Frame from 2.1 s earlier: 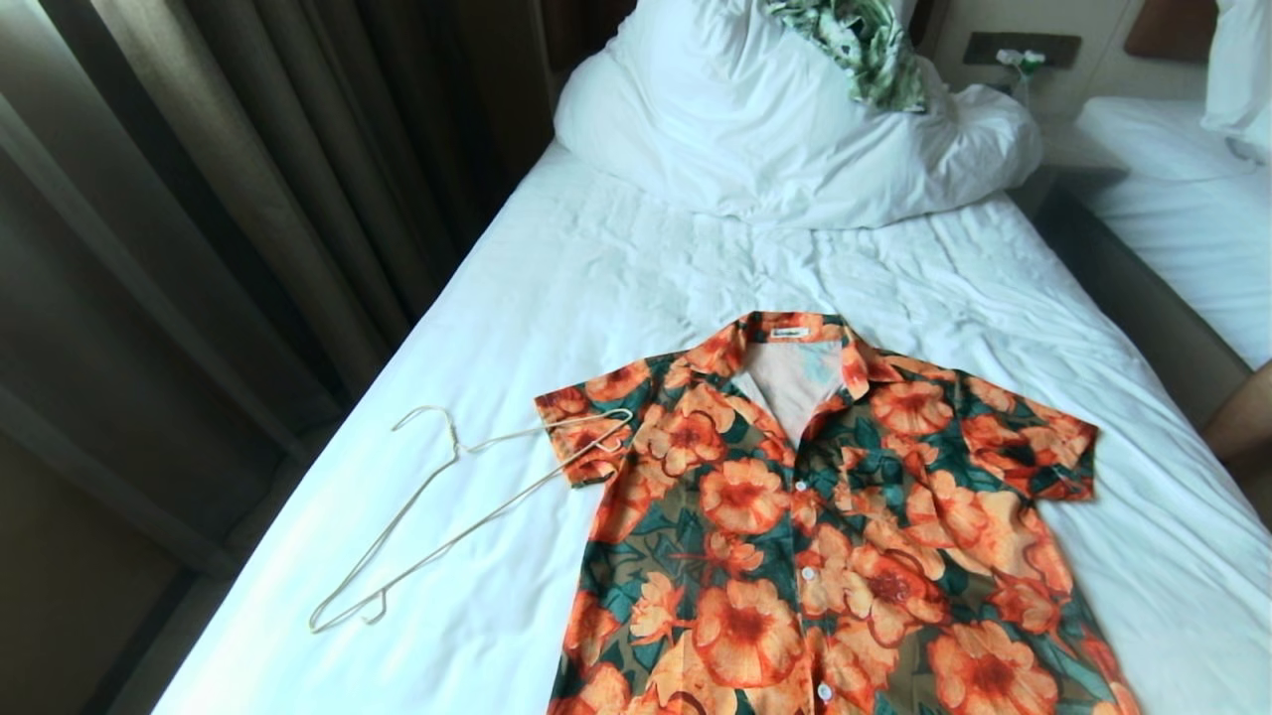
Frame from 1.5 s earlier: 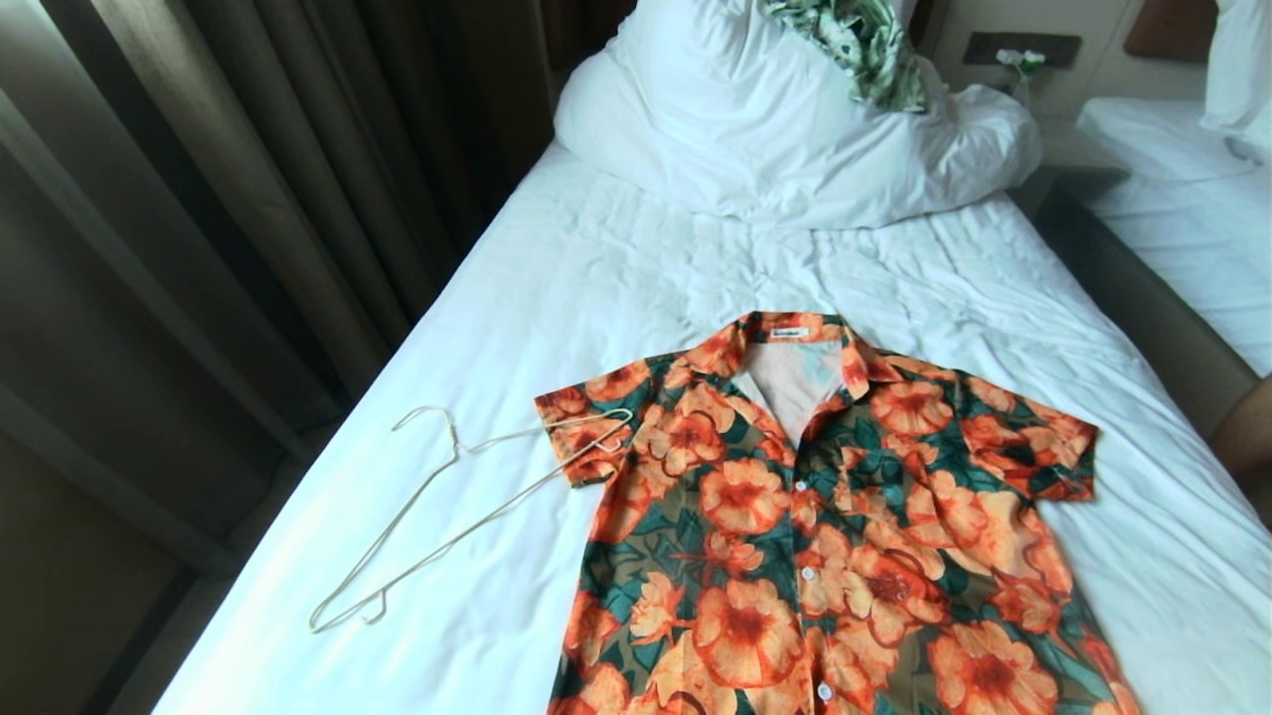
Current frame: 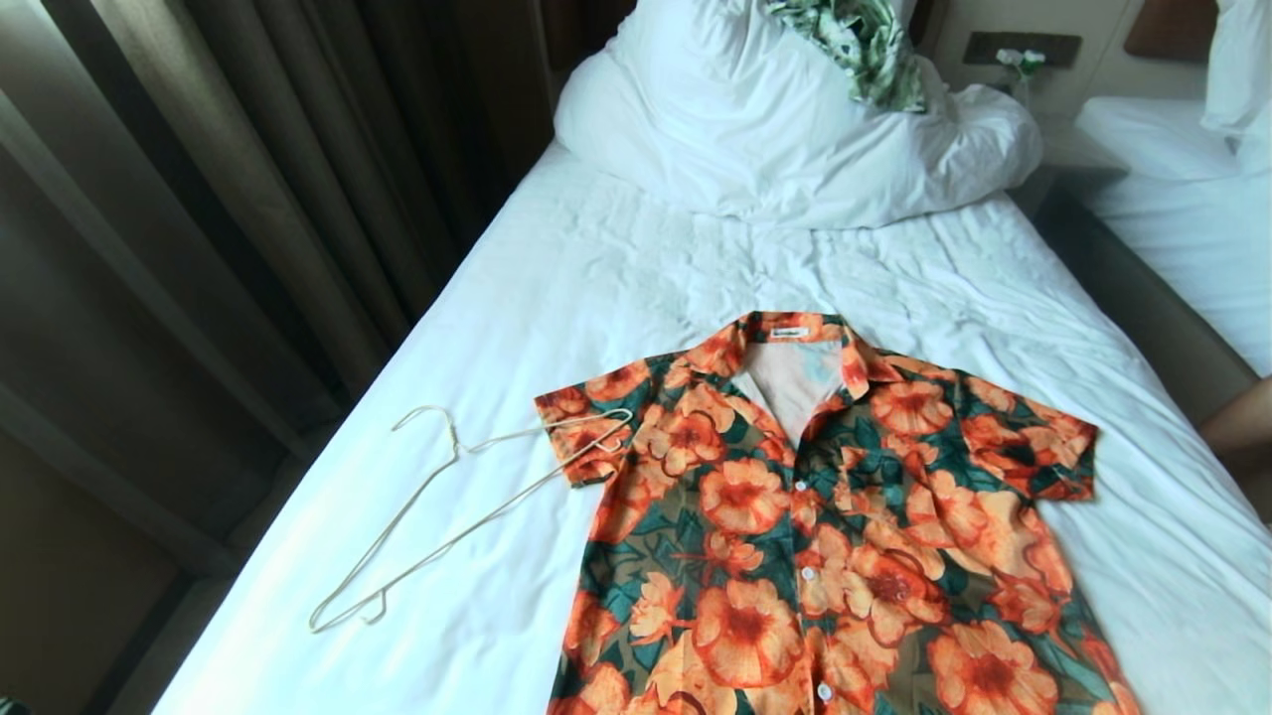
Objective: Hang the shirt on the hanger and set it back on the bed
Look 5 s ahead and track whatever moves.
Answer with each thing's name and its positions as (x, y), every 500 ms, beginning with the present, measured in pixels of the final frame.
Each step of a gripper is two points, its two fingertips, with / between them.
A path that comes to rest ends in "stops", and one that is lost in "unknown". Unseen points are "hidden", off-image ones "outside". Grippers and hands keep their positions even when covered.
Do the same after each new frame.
wire clothes hanger: (457, 500) (457, 500) (457, 500) (457, 500) (457, 500) (457, 500) (458, 501) (466, 501) (481, 500) (489, 501) (460, 490)
robot's left gripper: (31, 706)/(33, 707) (119, 547)/(121, 547) (287, 460)/(289, 459) (348, 476)/(349, 475) (377, 496)/(397, 490) (377, 510)/(405, 500) (413, 528)/(441, 516) (437, 528)/(469, 519) (450, 526)/(471, 521) (455, 523)/(456, 523) (435, 501)/(436, 501)

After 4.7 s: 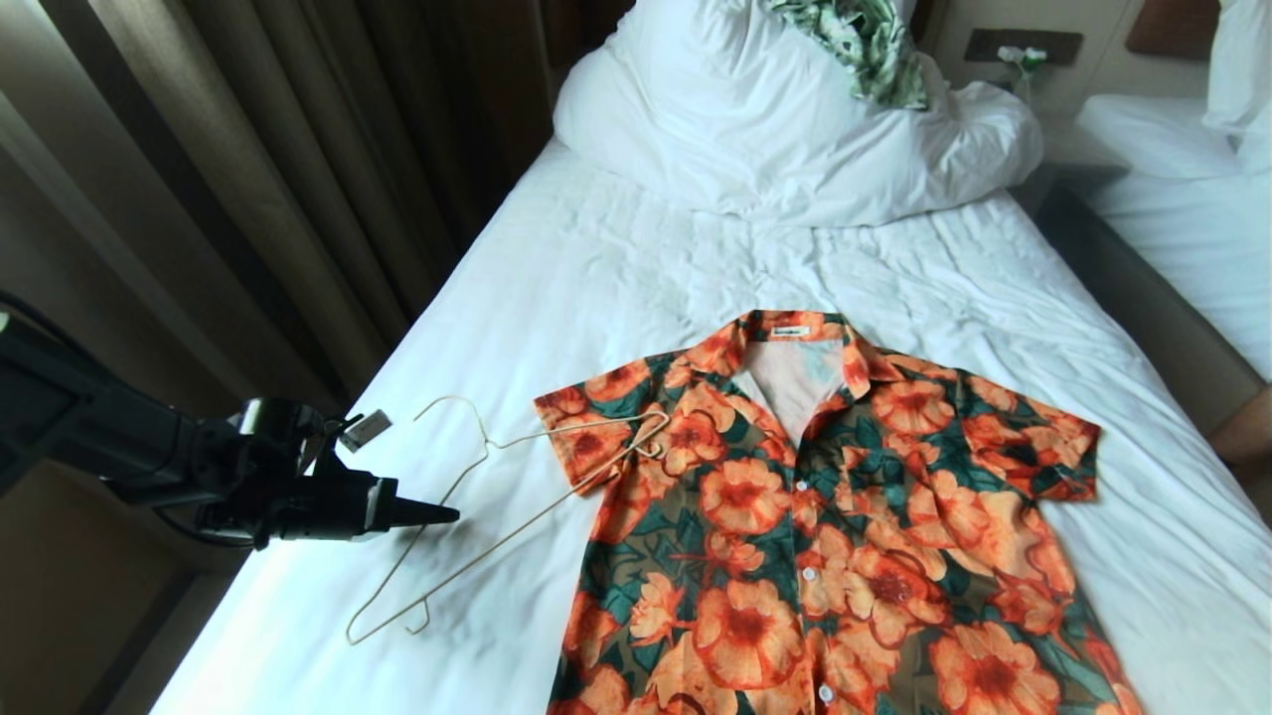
wire clothes hanger: (491, 500) (445, 485) (399, 469) (357, 456) (364, 455) (380, 481) (388, 491) (377, 477) (399, 453) (413, 441) (414, 454)
robot's left gripper: (450, 520)/(451, 520) (423, 486)/(423, 486) (367, 468)/(367, 468) (330, 463)/(330, 463) (306, 493)/(304, 492) (296, 535)/(294, 536) (291, 547)/(288, 548) (278, 540)/(274, 541) (316, 518)/(313, 519) (342, 478)/(339, 478) (342, 496)/(339, 496)
robot's right gripper: outside outside outside outside outside outside outside outside (1094, 352)/(1096, 352) (942, 353)/(943, 354) (879, 359)/(912, 360)

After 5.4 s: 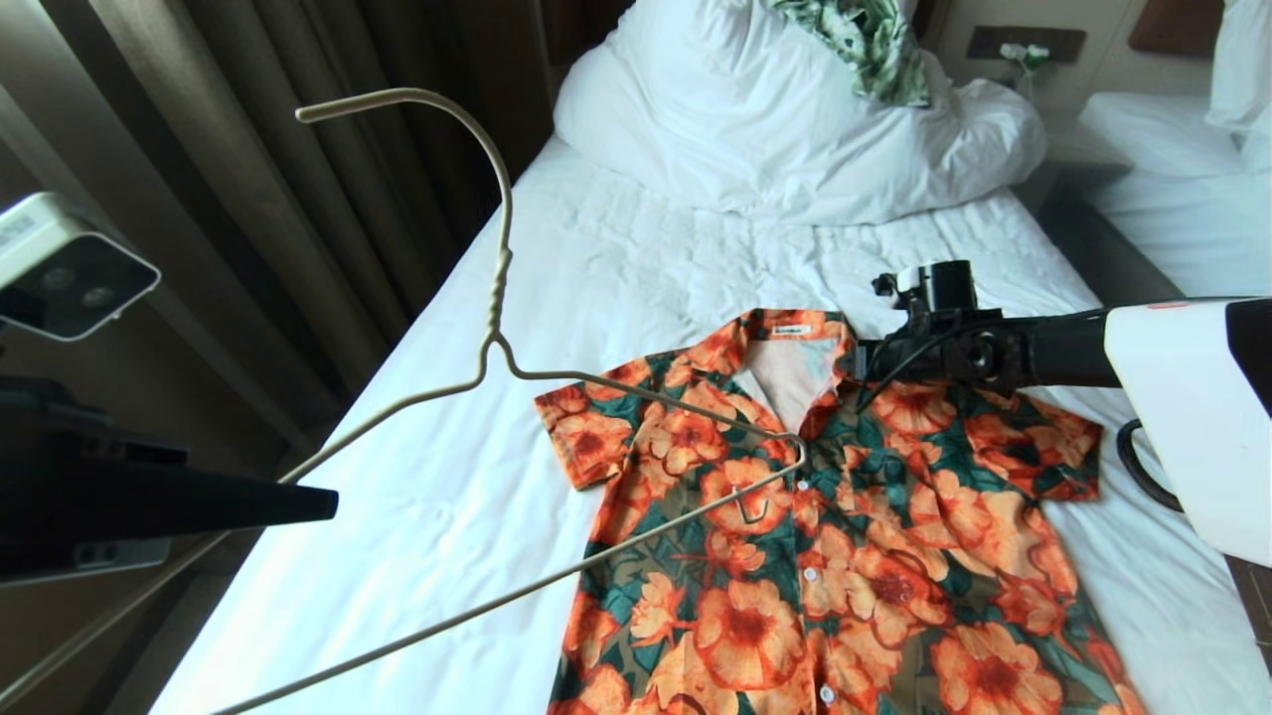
wire clothes hanger: (417, 471) (421, 478) (425, 486) (429, 486) (449, 447) (478, 419) (486, 396) (490, 388) (524, 379) (547, 380) (579, 394)
orange floral shirt: (825, 544) (825, 544) (825, 544) (827, 542) (824, 536) (821, 530) (822, 528) (828, 526) (833, 516) (833, 500) (834, 479)
robot's left gripper: (342, 507)/(339, 507) (349, 505)/(347, 506) (361, 515)/(359, 515) (366, 513)/(364, 513) (403, 475)/(401, 475) (442, 445)/(441, 445) (456, 419)/(455, 418) (454, 417)/(453, 417) (486, 404)/(485, 403) (500, 415)/(499, 414) (512, 450)/(510, 450)
robot's right gripper: (840, 361)/(891, 361) (831, 358)/(894, 359) (838, 365)/(882, 362) (875, 349)/(877, 349) (897, 332)/(900, 332) (911, 314)/(915, 314) (916, 304)/(920, 304) (892, 287)/(896, 287) (856, 252)/(860, 251) (828, 214)/(832, 213) (801, 149)/(805, 149)

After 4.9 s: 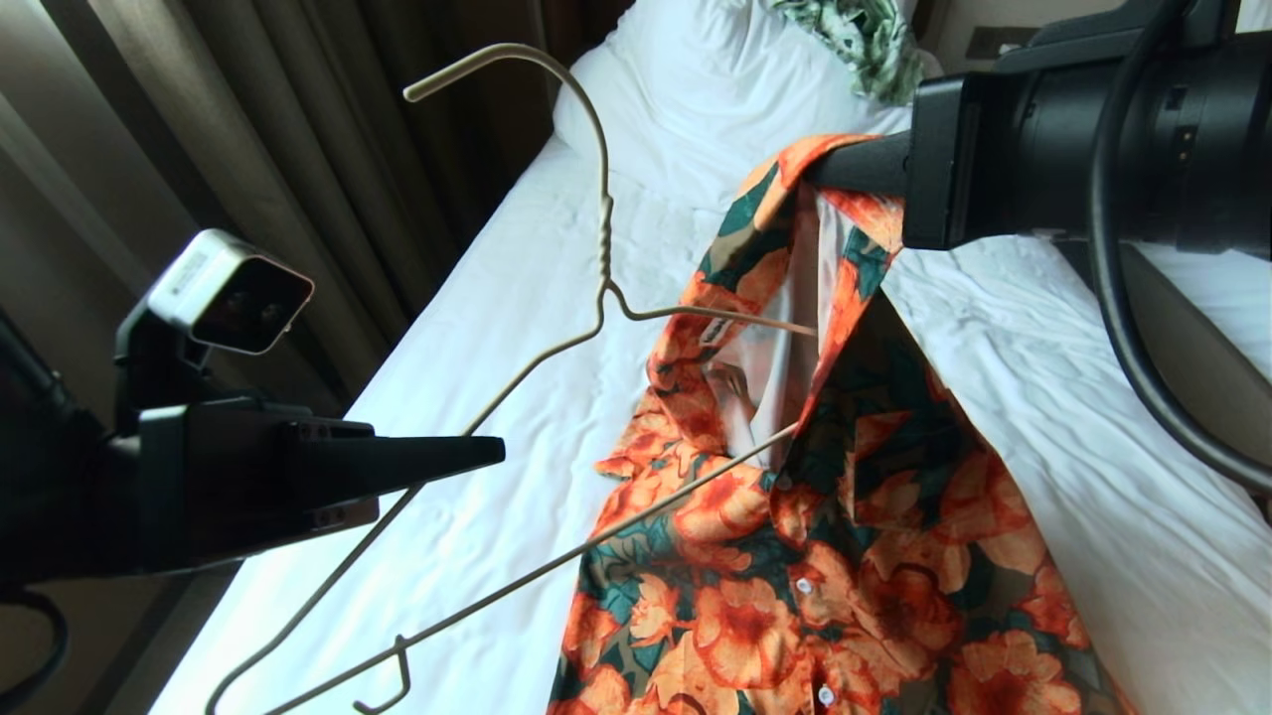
wire clothes hanger: (560, 403) (629, 368) (669, 358) (700, 342) (731, 324) (758, 308) (747, 304) (755, 287) (746, 284) (731, 273) (735, 275)
orange floral shirt: (835, 487) (833, 457) (819, 465) (818, 469) (818, 472) (820, 474) (831, 467) (840, 452) stops
robot's left gripper: (504, 448)/(503, 448) (573, 434)/(572, 435) (611, 414)/(611, 415) (642, 381)/(642, 381) (674, 370)/(674, 370) (692, 357)/(692, 357) (683, 334)/(682, 334) (674, 310)/(674, 309) (669, 312)/(668, 311) (653, 298)/(653, 298) (642, 290)/(642, 290)
robot's right gripper: (806, 167)/(810, 166) (781, 137)/(785, 137) (757, 175)/(762, 175) (727, 221)/(731, 219) (706, 285)/(711, 281) (707, 335)/(730, 309) (763, 425)/(841, 309) (977, 536)/(986, 336) outside/(1136, 494) outside (1058, 148)/(1059, 146)

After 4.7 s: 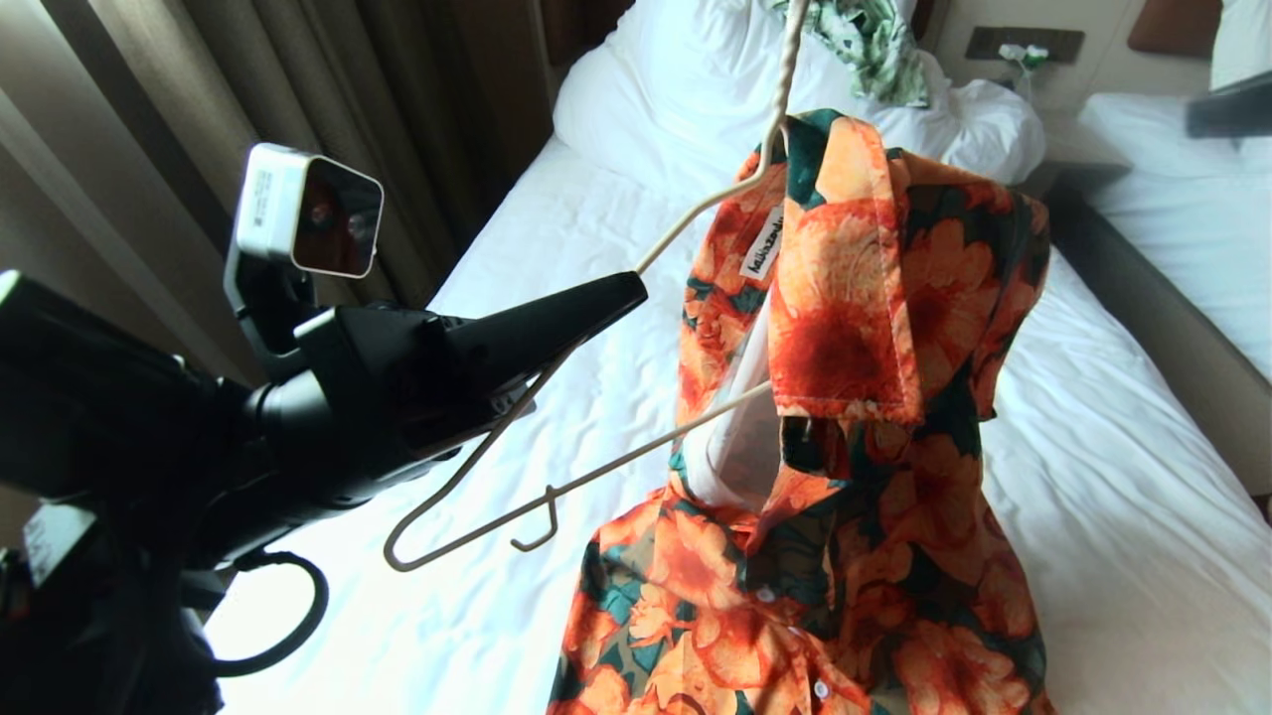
wire clothes hanger: (723, 266) (745, 283) (767, 300) (788, 315) (804, 322) (820, 328) (807, 355) (820, 362) (858, 354) (906, 348) (920, 335)
orange floral shirt: (827, 439) (838, 452) (850, 464) (861, 475) (874, 477) (888, 478) (935, 504) (962, 518) (970, 521) (986, 524) (990, 527)
robot's left gripper: (643, 291)/(643, 290) (658, 302)/(658, 302) (692, 347)/(691, 347) (695, 365)/(695, 365) (697, 368)/(696, 368) (697, 386)/(696, 387) (632, 381)/(630, 383) (604, 362)/(582, 369) (606, 332)/(543, 341) (559, 316)/(540, 312) (432, 314)/(431, 313)
robot's right gripper: (1189, 119)/(1189, 118) (995, 160)/(1008, 127) (958, 240)/(967, 159) (1001, 287)/(989, 174) (973, 365)/(948, 228) (966, 365)/(943, 277) (986, 347)/(982, 337) (994, 348)/(990, 338) (1018, 363)/(1013, 354) (1072, 368)/(1066, 359) (1083, 384)/(1079, 375)

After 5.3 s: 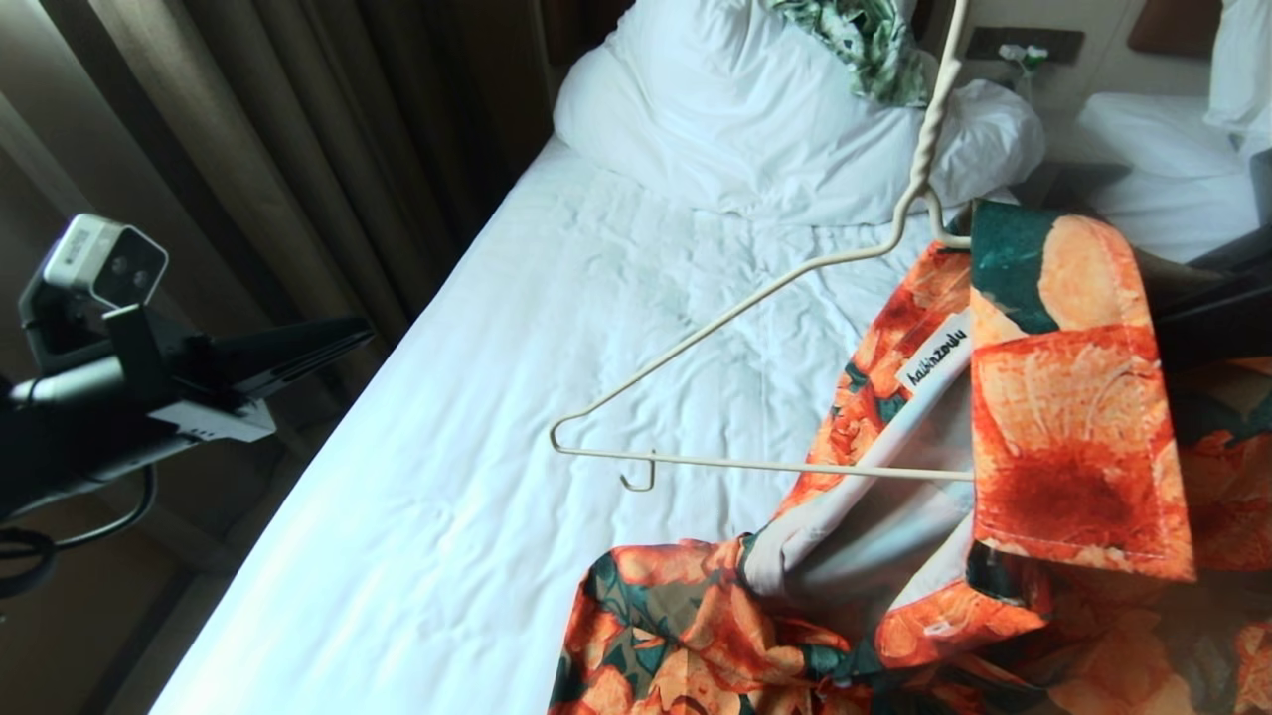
wire clothes hanger: (910, 324) (825, 259) (815, 277) (873, 348) (906, 379) (913, 377) (905, 381) (904, 383) (906, 382) (910, 378) (914, 372)
orange floral shirt: (986, 522) (960, 489) (956, 502) (938, 550) (934, 567) (926, 567) stops
robot's left gripper: (374, 330)/(373, 329) (328, 336)/(328, 335) (333, 340)/(332, 339) (400, 359)/(400, 358) (495, 374)/(495, 373) (578, 479)/(579, 479) (672, 563)/(674, 563) (759, 573)/(760, 573) (760, 547)/(803, 558) (723, 558)/(803, 586) (737, 620)/(839, 661)
robot's right gripper: (1053, 352)/(1050, 346) (952, 292)/(951, 286) (926, 307)/(925, 303) (983, 390)/(983, 386) (993, 411)/(994, 409) (981, 397)/(982, 395) (975, 407)/(977, 404) (976, 410)/(977, 407) (976, 409)/(978, 406) (980, 404)/(982, 401) (983, 398)/(984, 395)

